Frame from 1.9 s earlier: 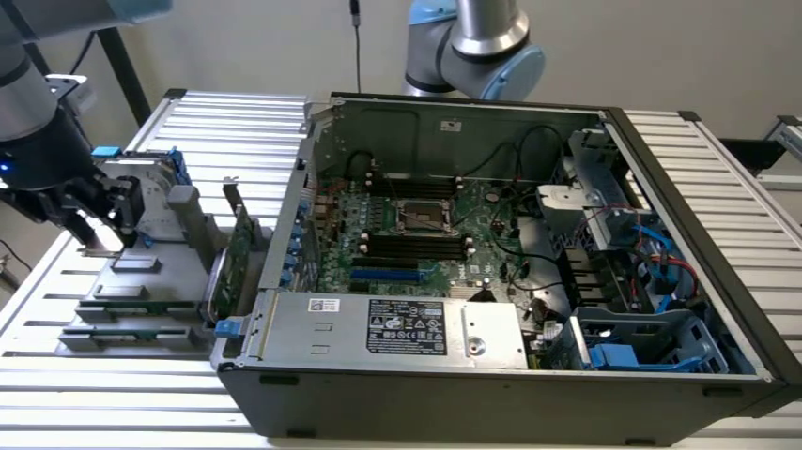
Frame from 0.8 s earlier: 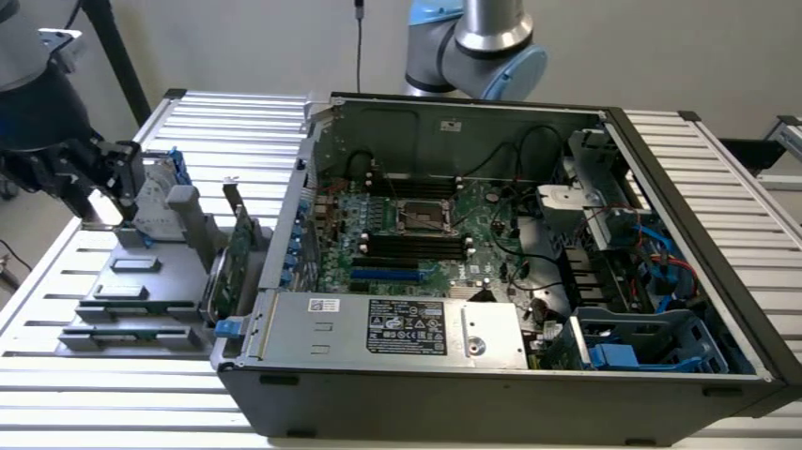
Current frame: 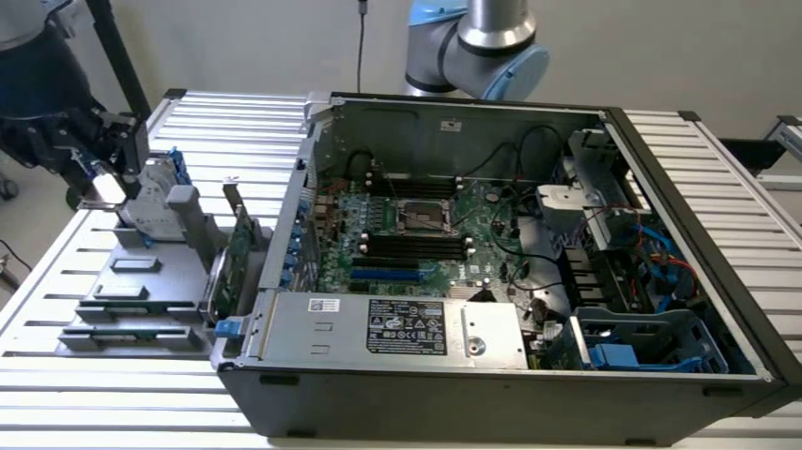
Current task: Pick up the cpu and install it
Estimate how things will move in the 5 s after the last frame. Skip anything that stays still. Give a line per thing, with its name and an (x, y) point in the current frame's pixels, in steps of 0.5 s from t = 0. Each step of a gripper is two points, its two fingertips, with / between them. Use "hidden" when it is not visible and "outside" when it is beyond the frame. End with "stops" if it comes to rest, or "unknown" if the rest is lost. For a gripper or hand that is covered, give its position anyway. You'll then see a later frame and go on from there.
square silver CPU: (109, 190) (121, 178) (136, 170) (157, 168) (177, 166) (198, 164) (220, 162) (243, 161) (264, 161) (286, 162) (307, 163)
gripper: (135, 193)/(91, 191) (145, 181)/(101, 178) (162, 171)/(117, 168) (183, 165)/(138, 163) (204, 165)/(160, 162) (226, 164)/(182, 162) (248, 163)/(205, 161) (270, 163)/(227, 161) (291, 163)/(249, 161) (312, 163)/(270, 161) (334, 162)/(292, 161)

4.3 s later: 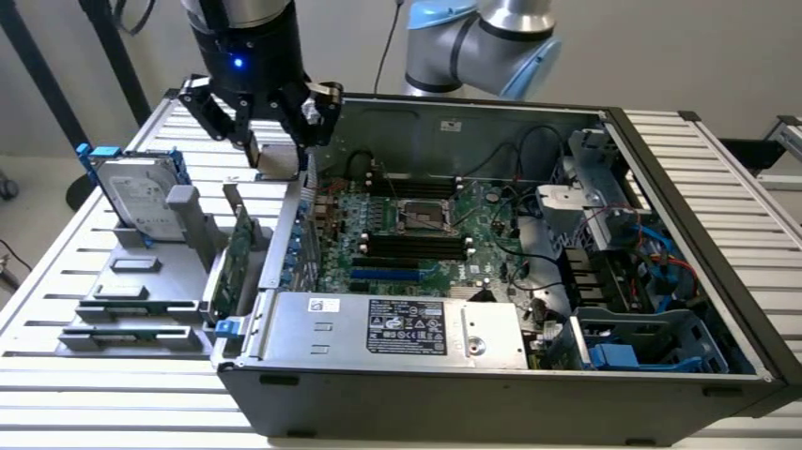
square silver CPU: (277, 161) (299, 162) (320, 163) (342, 164) (364, 165) (379, 163) (388, 159) (396, 156) (402, 156) (409, 156) (415, 156)
gripper: (304, 163)/(261, 161) (325, 162)/(283, 161) (346, 163)/(304, 161) (367, 163)/(326, 162) (387, 167)/(347, 165) (401, 165)/(362, 164) (409, 161)/(372, 160) (416, 157)/(379, 156) (421, 154)/(387, 152) (427, 152)/(393, 150) (434, 154)/(400, 152)

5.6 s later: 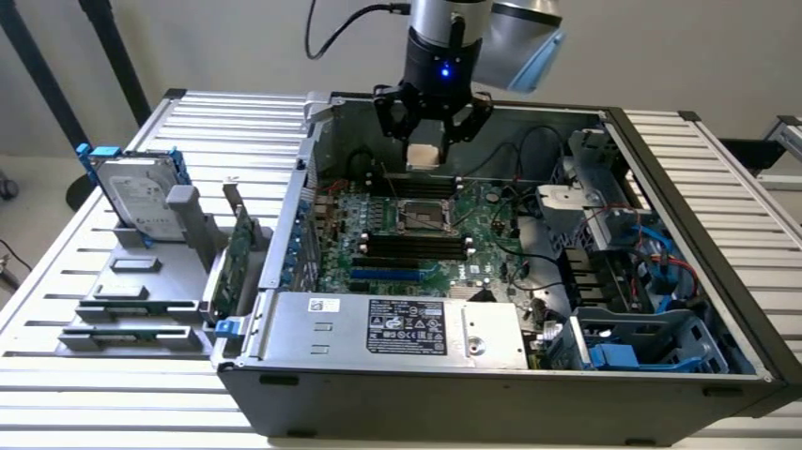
square silver CPU: (422, 156) (424, 159) (426, 162) (428, 165) (429, 166) (429, 166) (430, 167) (431, 168) stops
gripper: (440, 160)/(407, 159) (444, 165)/(412, 163) (446, 170)/(414, 169) (447, 171)/(415, 170) (447, 171)/(415, 170) (447, 171)/(415, 170) (447, 172)/(415, 169) (448, 173)/(417, 169) stops

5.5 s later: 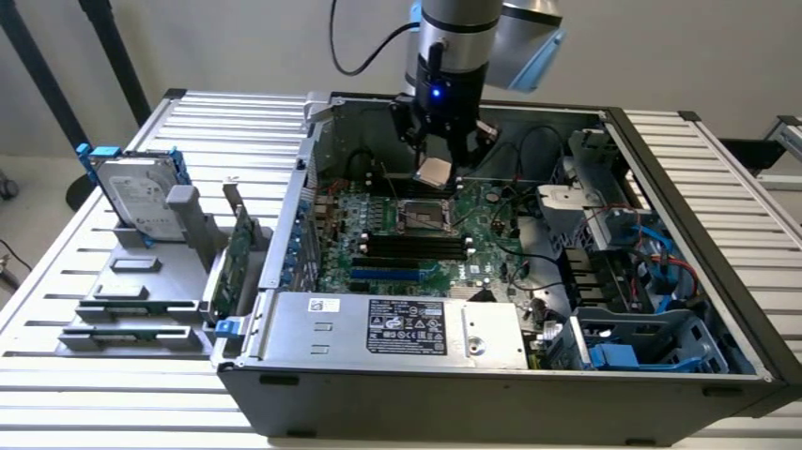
square silver CPU: (435, 174) (435, 175) (435, 177) (435, 178) (434, 180) (432, 182) (431, 183) (430, 185) stops
gripper: (452, 180)/(423, 169) (452, 182)/(424, 169) (453, 184)/(426, 170) (453, 188)/(428, 172) (452, 191)/(429, 174) (449, 194)/(428, 176) (446, 196)/(427, 177) (443, 198)/(426, 178) (439, 200)/(425, 179) stops

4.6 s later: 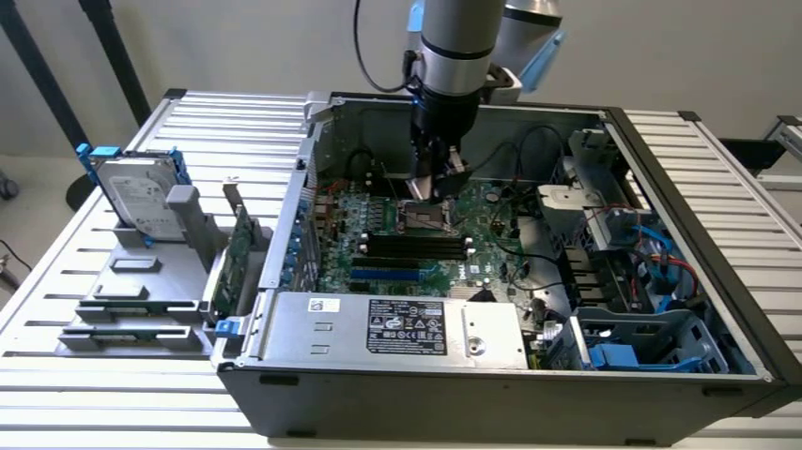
gripper: (436, 202)/(424, 181) (434, 204)/(425, 182) (432, 206)/(425, 184) (430, 208)/(426, 185) (429, 210)/(427, 188) (428, 212)/(428, 190) stops

